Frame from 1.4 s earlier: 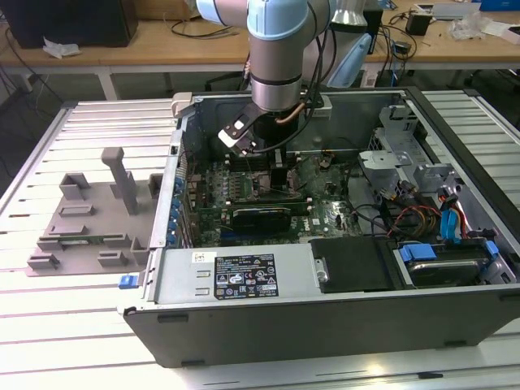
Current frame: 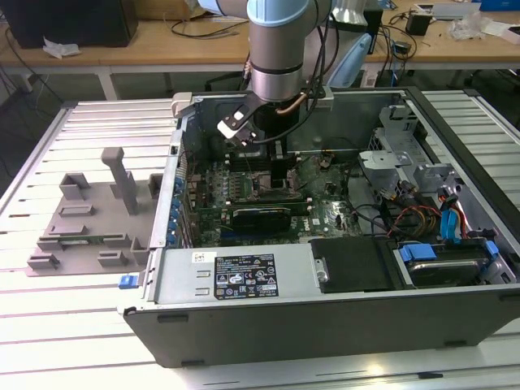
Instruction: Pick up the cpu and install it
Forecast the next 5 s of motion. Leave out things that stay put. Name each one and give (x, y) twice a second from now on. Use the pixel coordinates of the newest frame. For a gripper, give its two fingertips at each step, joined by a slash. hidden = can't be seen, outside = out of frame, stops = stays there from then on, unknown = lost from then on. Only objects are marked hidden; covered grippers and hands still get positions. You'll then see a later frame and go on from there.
gripper: (276, 189)/(274, 171) (276, 187)/(274, 168) (276, 186)/(274, 170) (275, 181)/(275, 176) (275, 179)/(275, 178) (275, 179)/(275, 178) (274, 180)/(274, 180) stops

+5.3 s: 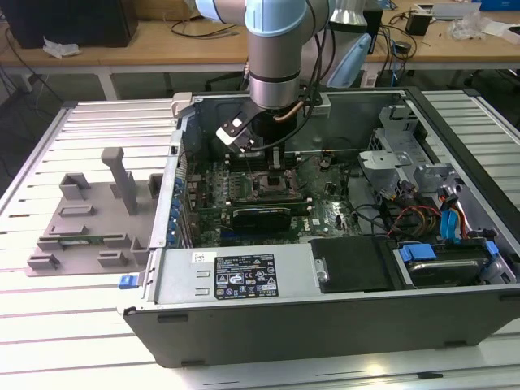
gripper: (273, 184)/(273, 184) (274, 181)/(274, 180) (274, 171)/(274, 171) (274, 166)/(274, 166) (274, 166)/(274, 166) (274, 166)/(274, 166) (274, 166)/(274, 166) (274, 165)/(274, 165) (275, 158)/(275, 158) (275, 157)/(275, 157) (282, 157)/(282, 157)

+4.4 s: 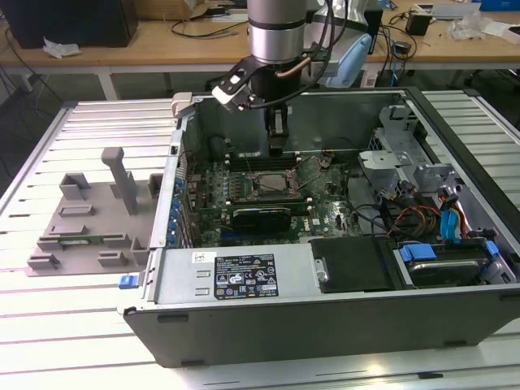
gripper: (275, 157)/(275, 157) (280, 157)/(280, 157) (288, 157)/(288, 156) (295, 156)/(295, 156) (301, 156)/(301, 156) (305, 156)/(305, 156) (310, 156)/(310, 156) (317, 156)/(317, 155) (324, 157)/(324, 156) (328, 160)/(328, 160) (328, 164)/(328, 164)

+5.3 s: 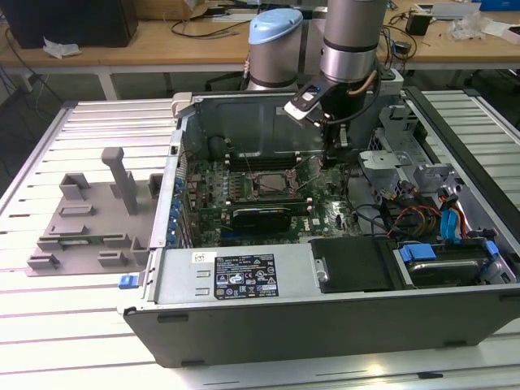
metal CPU socket cover: (307, 172) (307, 172) (307, 172) (306, 172) (302, 171) (298, 170) (294, 169) (284, 175) (273, 183) stops
gripper: (328, 167)/(328, 166) (328, 167)/(327, 167) (327, 167)/(327, 167) (324, 167)/(324, 167) (321, 167)/(321, 167) (315, 167)/(315, 167) (306, 167)/(306, 167) (299, 167)/(299, 166) (295, 166)/(295, 166) (295, 166)/(295, 166) (289, 167)/(289, 167)

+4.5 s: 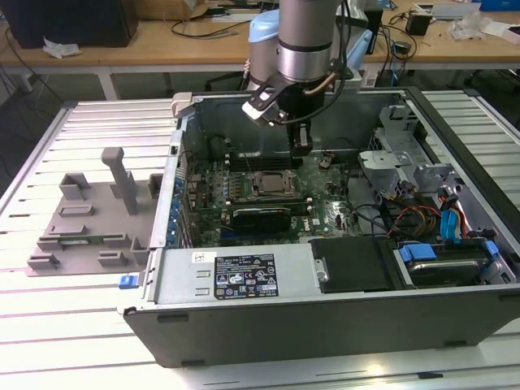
gripper: (295, 166)/(295, 166) (289, 167)/(289, 167) (285, 169)/(285, 168) (282, 170)/(282, 170) (278, 172)/(278, 172) stops

